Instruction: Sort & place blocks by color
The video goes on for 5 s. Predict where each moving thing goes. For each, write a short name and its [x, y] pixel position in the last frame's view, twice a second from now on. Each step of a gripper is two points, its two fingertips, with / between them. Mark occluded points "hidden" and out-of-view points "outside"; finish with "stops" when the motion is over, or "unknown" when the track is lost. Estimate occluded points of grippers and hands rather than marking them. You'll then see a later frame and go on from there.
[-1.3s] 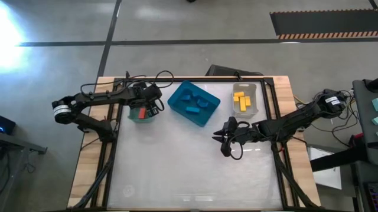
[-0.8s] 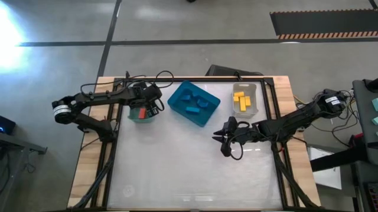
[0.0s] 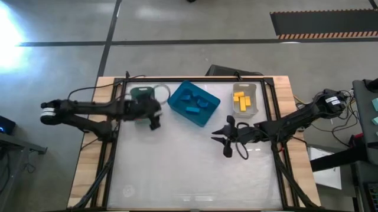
red cube: hidden hidden hidden [139, 102] [139, 102] [139, 102] [139, 102] [139, 102] [140, 100] [138, 105] [137, 112]
long red block: hidden hidden hidden [149, 102] [149, 102] [149, 102] [149, 102] [149, 102] [150, 100] [149, 109] [149, 113]
robot's left gripper: [158, 103]/[162, 111] [162, 124]/[162, 131] [156, 128]/[156, 128] [155, 126]/[155, 127] [156, 128]/[156, 128] [157, 129]/[157, 130] [157, 131]/[157, 132] stops
robot's right gripper: [211, 138]/[212, 134] [216, 127]/[216, 124] [228, 123]/[229, 121] [233, 120]/[234, 118] [237, 117]/[237, 116] [238, 120]/[238, 118] stops

